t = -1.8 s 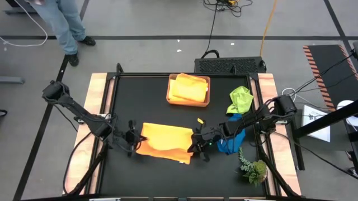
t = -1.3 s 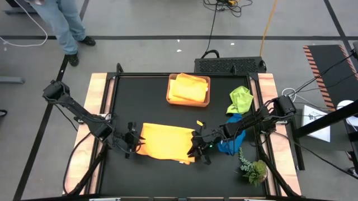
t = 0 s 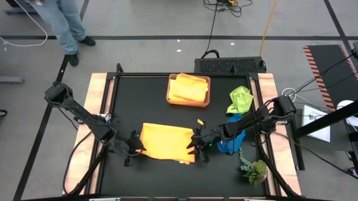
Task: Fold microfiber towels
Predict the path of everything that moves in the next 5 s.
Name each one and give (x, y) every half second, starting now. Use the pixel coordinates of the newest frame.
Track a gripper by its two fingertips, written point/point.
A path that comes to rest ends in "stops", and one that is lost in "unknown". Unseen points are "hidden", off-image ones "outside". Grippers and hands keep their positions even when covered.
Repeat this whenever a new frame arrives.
orange microfiber towel: (167, 143) (167, 143) (167, 143) (166, 142) (164, 141) (164, 140) (164, 140) (164, 140) (163, 141) (162, 139) (161, 136)
left gripper: (147, 150)/(141, 140) (146, 150)/(141, 140) (145, 150)/(141, 140) (143, 148)/(142, 138) (139, 145)/(140, 136) (143, 146)/(144, 138) (148, 147)/(148, 141) (151, 148)/(151, 143) (148, 149)/(149, 144) (150, 144)/(151, 139) (154, 134)/(155, 129)
right gripper: (186, 148)/(187, 154) (186, 148)/(187, 153) (185, 147)/(187, 153) (185, 147)/(187, 153) (185, 147)/(187, 152) (185, 142)/(186, 147) (184, 137)/(185, 142) (184, 133)/(184, 138) stops

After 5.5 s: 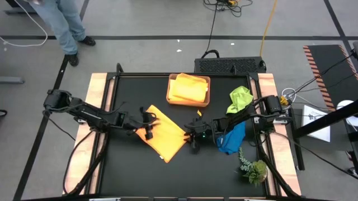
left gripper: (158, 124)/(159, 118) (164, 152)/(166, 147) (168, 162)/(169, 157) (168, 161)/(170, 156) (166, 159)/(168, 155) (163, 155)/(164, 153) (161, 152)/(162, 150) (159, 150)/(160, 148) (160, 148)/(161, 146) (164, 142)/(164, 140) (164, 141)/(164, 140)
right gripper: (183, 135)/(183, 140) (183, 135)/(183, 140) (183, 135)/(183, 140) (183, 135)/(183, 140) (184, 134)/(184, 139) (184, 133)/(184, 139) (185, 135)/(187, 142) (186, 138)/(189, 146) stops

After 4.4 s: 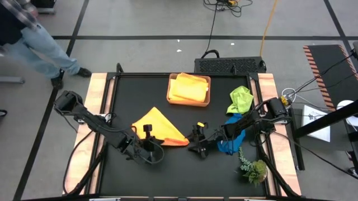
orange microfiber towel: (158, 130) (157, 130) (157, 130) (168, 140) (172, 143) (171, 141) (168, 137) (166, 136) (162, 135) (158, 134) (156, 133)
left gripper: (164, 142)/(164, 140) (164, 142)/(164, 140) (163, 141)/(163, 140) (158, 157)/(158, 155) (156, 152)/(156, 151) (155, 143)/(155, 141) (152, 136)/(152, 135) (149, 135)/(149, 133) (147, 135)/(148, 133) stops
right gripper: (185, 138)/(188, 149) (185, 140)/(187, 147) (185, 141)/(187, 145) (190, 152)/(192, 154) (189, 145)/(190, 146) (184, 131)/(184, 133) (180, 127)/(180, 128) (176, 120)/(177, 122) (174, 123)/(176, 125) (173, 128)/(175, 131) (172, 129)/(174, 133)

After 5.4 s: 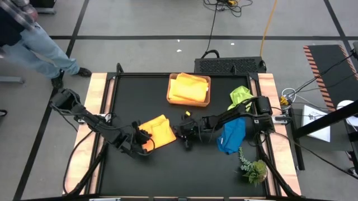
orange microfiber towel: (156, 133) (157, 134) (157, 134) (157, 135) (160, 140) (163, 145) (165, 145) (165, 141) stops
left gripper: (150, 139)/(152, 135) (150, 142)/(153, 138) (150, 142)/(153, 138) (150, 143)/(153, 140) (151, 149)/(152, 146) (152, 154)/(152, 152) (149, 148)/(149, 147) (148, 141)/(148, 139) (147, 138)/(147, 136) (148, 141)/(149, 137) (161, 148)/(161, 144)
right gripper: (173, 127)/(175, 134) (176, 147)/(180, 151) (175, 129)/(177, 137) (168, 122)/(169, 127) (174, 135)/(175, 139) (181, 148)/(182, 151) (179, 135)/(180, 137) (176, 126)/(177, 128) (172, 122)/(173, 124) (177, 119)/(177, 126) (182, 133)/(185, 139)

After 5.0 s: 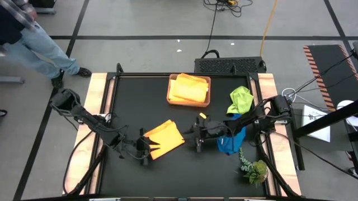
left gripper: (161, 148)/(161, 144) (162, 144)/(162, 140) (163, 142)/(162, 138) (163, 142)/(162, 138) (162, 145)/(162, 141) (164, 147)/(164, 143) (165, 149)/(165, 145) (163, 151)/(164, 147) (160, 155)/(163, 149) stops
right gripper: (182, 133)/(185, 139) (184, 134)/(187, 140) (184, 134)/(187, 140) (183, 135)/(186, 140) (183, 136)/(186, 142) (183, 136)/(186, 142) (183, 136)/(186, 141) (182, 137)/(185, 143) (181, 139)/(184, 146) (180, 140)/(183, 148) (179, 140)/(182, 149)

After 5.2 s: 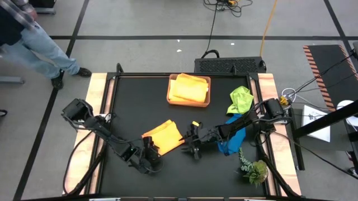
right gripper: (178, 140)/(181, 149) (178, 140)/(180, 149) (177, 139)/(180, 148) (177, 138)/(180, 147) (178, 138)/(180, 146) (179, 138)/(180, 146) (180, 140)/(182, 146) (182, 142)/(183, 146) (183, 144)/(184, 146) stops

